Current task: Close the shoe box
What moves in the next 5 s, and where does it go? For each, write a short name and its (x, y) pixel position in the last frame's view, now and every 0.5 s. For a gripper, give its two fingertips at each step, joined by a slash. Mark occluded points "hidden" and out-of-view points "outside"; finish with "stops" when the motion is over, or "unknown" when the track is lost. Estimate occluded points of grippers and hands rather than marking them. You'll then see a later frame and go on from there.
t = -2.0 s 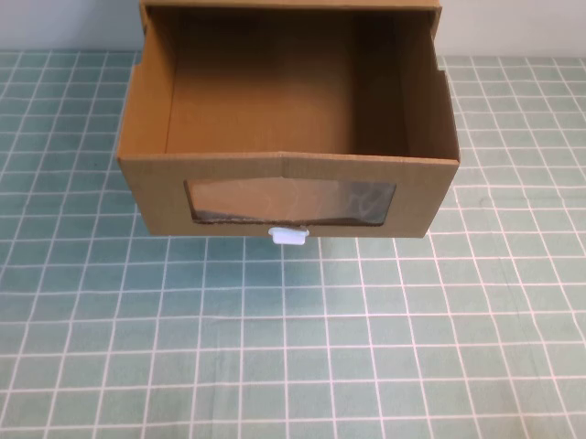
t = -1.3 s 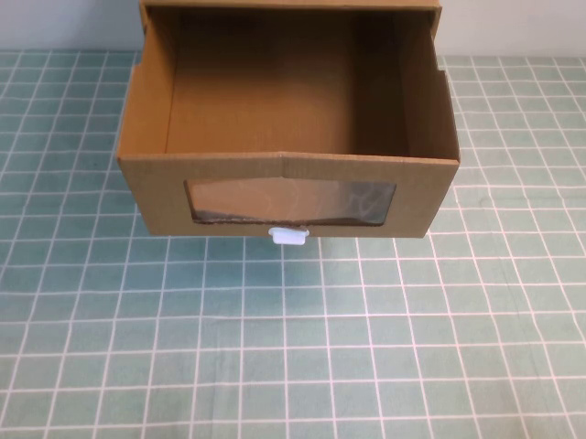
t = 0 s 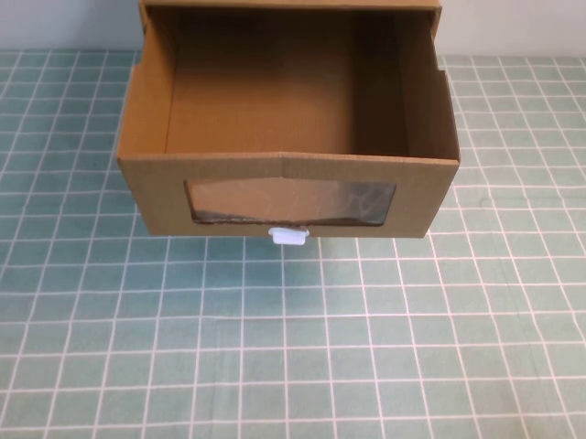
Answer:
brown cardboard shoe box drawer: (288, 126) (288, 126) (288, 126) (289, 127) (289, 127) (289, 127) (289, 127) (289, 127) (293, 115) (292, 93) (291, 70)
left gripper: outside (22, 146)/(22, 160) outside outside outside outside outside outside (223, 0)/(223, 6) stops
right gripper: outside outside outside outside outside outside (523, 309)/(522, 294) (311, 233)/(306, 210) (287, 159)/(284, 144) (298, 101)/(296, 85) (308, 42)/(308, 27)

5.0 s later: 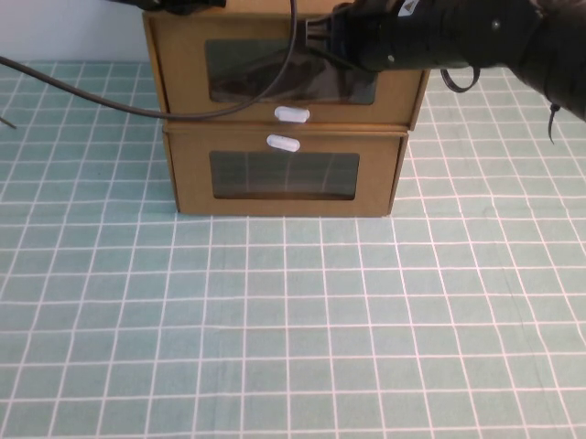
right gripper: (308, 42)/(308, 27) (358, 46)/(357, 31) (524, 101)/(522, 82) outside outside outside outside outside outside outside outside

